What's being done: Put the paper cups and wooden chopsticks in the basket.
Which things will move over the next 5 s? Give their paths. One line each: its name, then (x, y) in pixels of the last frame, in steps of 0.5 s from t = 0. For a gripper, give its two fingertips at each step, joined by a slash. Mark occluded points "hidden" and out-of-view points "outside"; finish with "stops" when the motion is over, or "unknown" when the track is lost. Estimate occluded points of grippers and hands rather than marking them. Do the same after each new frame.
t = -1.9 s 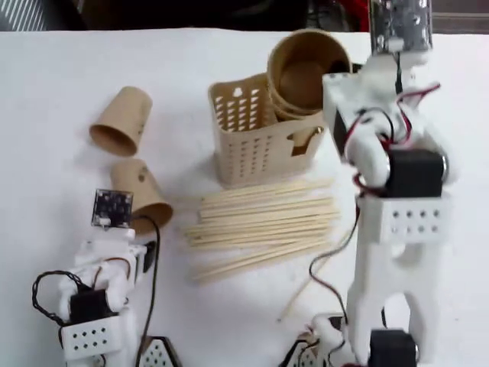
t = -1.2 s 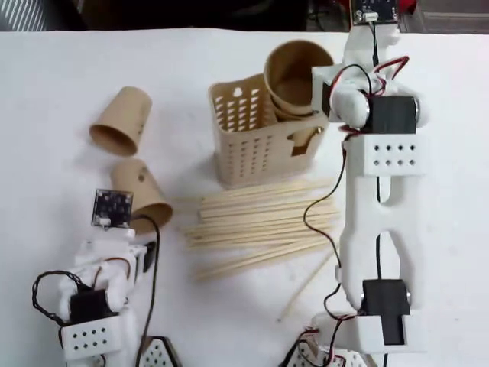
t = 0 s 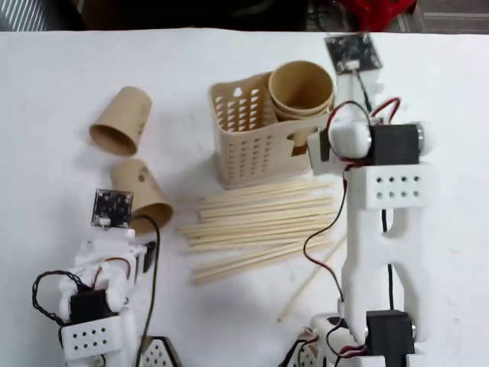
left gripper: (113, 234)/(122, 235) (113, 234)/(122, 235) (113, 234)/(123, 235) (104, 229)/(128, 236) (86, 213)/(141, 232) (84, 208)/(144, 232) (86, 208)/(144, 234) (76, 205)/(139, 231) (90, 196)/(147, 223) (80, 184)/(136, 211) (74, 176)/(128, 201)
right gripper: (336, 126)/(353, 122) (335, 159)/(348, 157) (334, 227)/(346, 223) (330, 253)/(340, 249) stops

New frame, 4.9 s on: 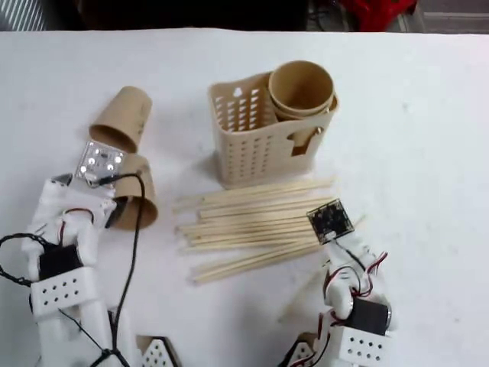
brown paper cup: (134, 193) (135, 193) (127, 192) (119, 193) (111, 195) (108, 195) (121, 196) (147, 201) (157, 206) (156, 206) (146, 196)
left gripper: (71, 175)/(127, 200) (85, 178)/(133, 205) (86, 178)/(126, 202) (78, 186)/(107, 204) (70, 195)/(87, 207) (75, 200)/(87, 208) (103, 199)/(117, 205) (136, 193)/(157, 203) (128, 187)/(161, 206) (117, 181)/(165, 215) (99, 169)/(143, 190)

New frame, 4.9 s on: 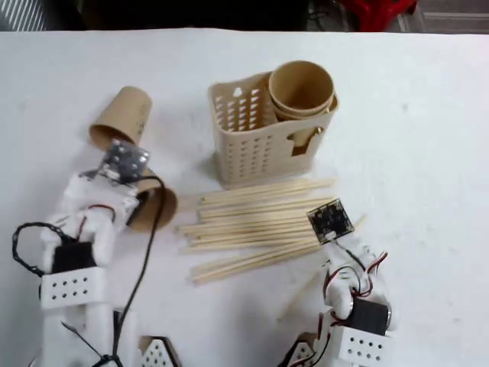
brown paper cup: (147, 200) (141, 183) (129, 167) (116, 161) (112, 183) (113, 180) (145, 130) (285, 102) (306, 96) (296, 99) (298, 78)
left gripper: (98, 171)/(147, 195) (105, 162)/(127, 173) (101, 153)/(112, 157) (88, 149)/(97, 152) (84, 171)/(93, 174) (84, 170)/(93, 173) (111, 117)/(121, 122) (252, 87)/(261, 93) (273, 83)/(281, 89) (264, 86)/(273, 92) (264, 68)/(272, 73)

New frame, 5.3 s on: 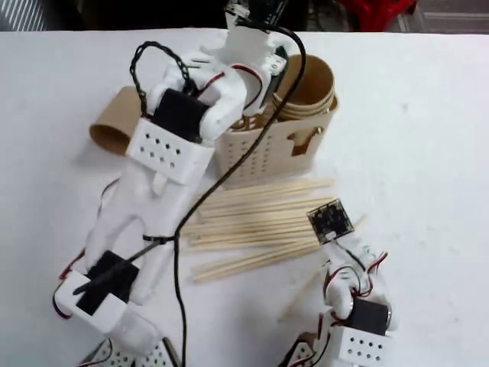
brown paper cup: (121, 122) (121, 122) (121, 122) (121, 122) (121, 122) (120, 121) (116, 118) (114, 115) (106, 99) (107, 76) (163, 57)
left gripper: (267, 72)/(277, 77) (261, 80)/(278, 89) (169, 74)/(188, 80) (104, 98)/(125, 100) (101, 129)/(125, 132) (112, 137)/(136, 140) (113, 133)/(134, 137) (115, 129)/(131, 134) (109, 115)/(121, 118) (109, 93)/(122, 96) (160, 78)/(172, 84)

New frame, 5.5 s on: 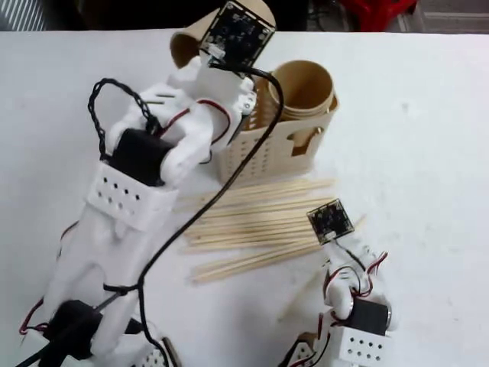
brown paper cup: (220, 38) (240, 51) (260, 63) (278, 74) (285, 76) (296, 84) (302, 92) stops
left gripper: (210, 64)/(222, 71) (229, 71)/(240, 79) (247, 77)/(258, 86) (262, 81)/(274, 94) (264, 77)/(283, 98) (269, 69)/(288, 92) (260, 84)/(276, 98) (203, 101)/(221, 109) (147, 117)/(166, 120) (113, 127)/(133, 126) (113, 127)/(133, 126)
right gripper: (329, 255)/(338, 250) (329, 255)/(338, 250) (329, 255)/(338, 250) (329, 255)/(338, 250) (329, 255)/(338, 250) (329, 255)/(338, 250) (328, 254)/(338, 249) (327, 254)/(339, 246) (325, 253)/(340, 243) (320, 240)/(338, 231) (316, 237)/(339, 233)

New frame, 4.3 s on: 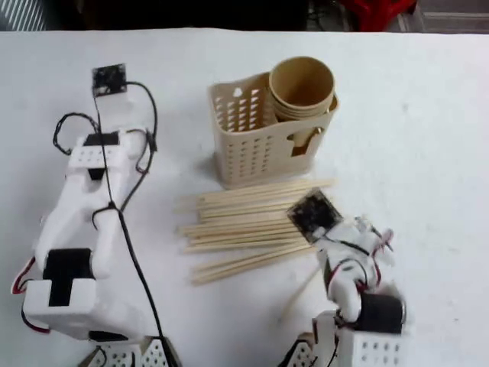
brown paper cup: (300, 99) (300, 99) (300, 99) (300, 99) (300, 99) (300, 99) (300, 99) (300, 99) (304, 103) (314, 113) hidden
brown paper cup: (300, 96) (300, 96) (300, 96) (300, 96) (300, 96) (300, 96) (300, 96) (300, 96) (304, 100) (316, 110) hidden
brown paper cup: (301, 90) (301, 90) (301, 90) (301, 90) (301, 90) (301, 90) (301, 90) (301, 90) (306, 95) (317, 107) (328, 126)
wooden chopstick: (322, 268) (322, 267) (322, 262) (323, 244) (320, 186) (316, 128) (294, 105) (259, 105) (239, 113) (244, 131) hidden
beige perforated basket: (270, 130) (270, 130) (270, 130) (270, 130) (270, 130) (270, 130) (270, 130) (270, 130) (273, 133) (278, 139) (283, 149)
right gripper: (324, 253)/(341, 242) (316, 231)/(337, 225) (318, 243)/(340, 243) (322, 233)/(336, 235) (317, 176)/(330, 178) (312, 119)/(323, 121) (288, 92)/(299, 94) (251, 84)/(261, 87) (241, 96)/(255, 98) (274, 140)/(294, 134) (268, 160)/(289, 147)

